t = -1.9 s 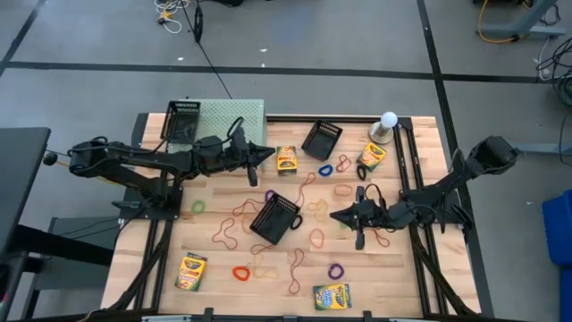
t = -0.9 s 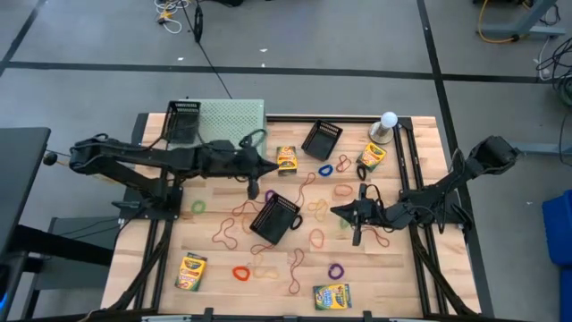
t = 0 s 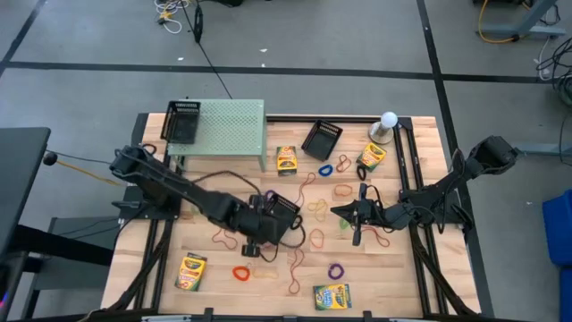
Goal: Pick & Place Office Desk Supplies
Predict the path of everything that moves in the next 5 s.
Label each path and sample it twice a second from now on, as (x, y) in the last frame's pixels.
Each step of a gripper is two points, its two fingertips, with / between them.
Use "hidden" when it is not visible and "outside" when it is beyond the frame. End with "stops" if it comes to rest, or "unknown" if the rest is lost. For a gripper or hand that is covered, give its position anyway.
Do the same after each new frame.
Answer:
black plastic basket: (275, 218) (276, 218) (274, 214) (273, 211) (266, 191) (244, 152) (221, 130) (214, 124) stops
robot's left gripper: (270, 223)/(268, 234) (266, 233)/(265, 242) (266, 232)/(265, 238) (267, 230)/(267, 231) (256, 203)/(256, 204) (235, 164)/(235, 165) (220, 144)/(220, 145) (216, 137)/(216, 138) (215, 135)/(216, 139) (211, 130)/(214, 136) (196, 121)/(199, 123)

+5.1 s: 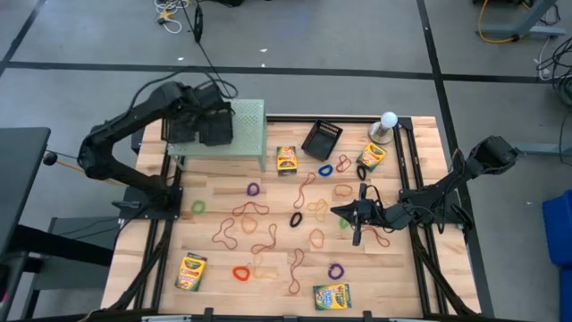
robot's left gripper: (192, 119)/(194, 121) (189, 121)/(190, 121) (196, 121)/(196, 121) (212, 133)/(213, 133) (218, 150)/(219, 150) (217, 150)/(217, 151) (211, 146)/(211, 147) (208, 143)/(208, 143) (209, 149)/(210, 149) (206, 142)/(206, 142) (210, 140)/(210, 140)

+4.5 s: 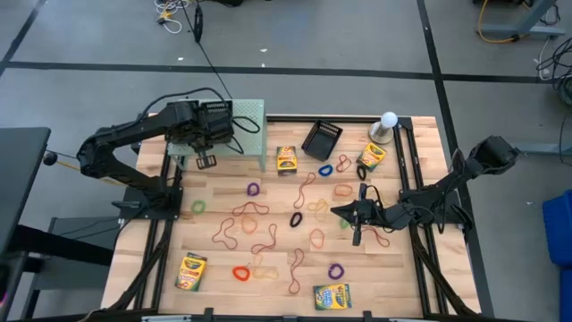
black plastic basket: (322, 140) (322, 140) (322, 140) (322, 140) (322, 140) (322, 140) (322, 141) (320, 142) (308, 148) (287, 177) (275, 193)
robot's left gripper: (206, 142)/(206, 142) (210, 140)/(210, 140) (245, 163)/(245, 164) (261, 189)/(261, 190) (260, 184)/(260, 184) stops
robot's right gripper: (331, 210)/(331, 210) (331, 210)/(331, 209) (331, 210)/(331, 209) (330, 202)/(330, 201) (335, 174)/(337, 173) (336, 151)/(343, 150) (328, 145)/(336, 145) (329, 149)/(332, 150) (324, 144)/(325, 144) (305, 187)/(306, 187) (284, 200)/(284, 200)

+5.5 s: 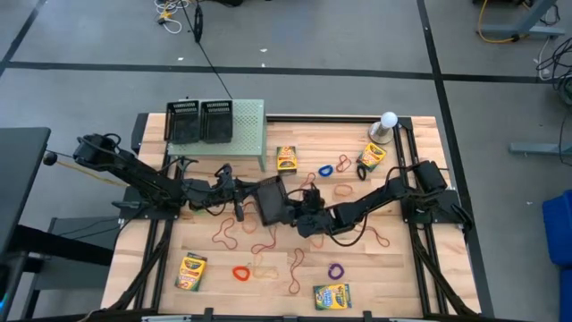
black plastic basket: (271, 201) (272, 204) (272, 205) (272, 205) (272, 205) (271, 205) (271, 205) (271, 206) (277, 198) (270, 161) (255, 133)
robot's left gripper: (260, 185)/(260, 185) (260, 185)/(260, 185) (260, 184)/(261, 184) (261, 177)/(261, 178) (275, 183)/(275, 183) (290, 215)/(290, 217) (283, 224)/(287, 235) (278, 225)/(279, 229) (278, 226)/(278, 227) (271, 173)/(271, 174) (251, 151)/(251, 151)
robot's right gripper: (286, 200)/(288, 199) (291, 205)/(295, 198) (316, 203)/(316, 202) (327, 193)/(327, 193) stops

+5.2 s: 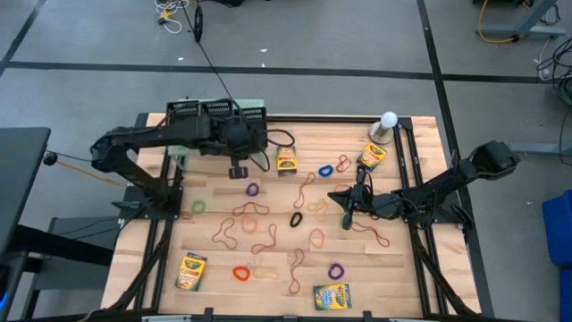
robot's left gripper: (248, 147)/(249, 148) (246, 139)/(246, 141) (245, 136)/(246, 141) (245, 131)/(247, 136) (243, 120)/(247, 124) (244, 110)/(244, 110) (236, 108)/(236, 108) (245, 115)/(245, 115) (254, 140)/(254, 141) (261, 179)/(261, 179) (264, 209)/(264, 209)

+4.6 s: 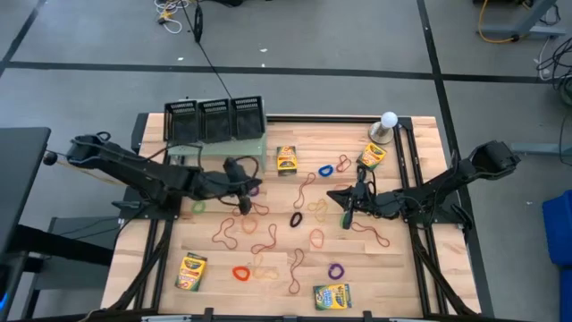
red rubber band: (250, 208) (250, 208) (250, 208) (250, 208) (250, 208) (250, 208) (250, 208) (247, 206) (232, 174) (209, 130) (183, 119)
robot's left gripper: (262, 185)/(262, 186) (264, 211)/(264, 211) (260, 222)/(260, 222) (262, 226)/(262, 227) (254, 224)/(255, 226) (247, 200)/(251, 207) (248, 202)/(250, 208) (247, 205)/(247, 205) (239, 180)/(239, 180) (200, 119)/(200, 119) (174, 114)/(174, 114)

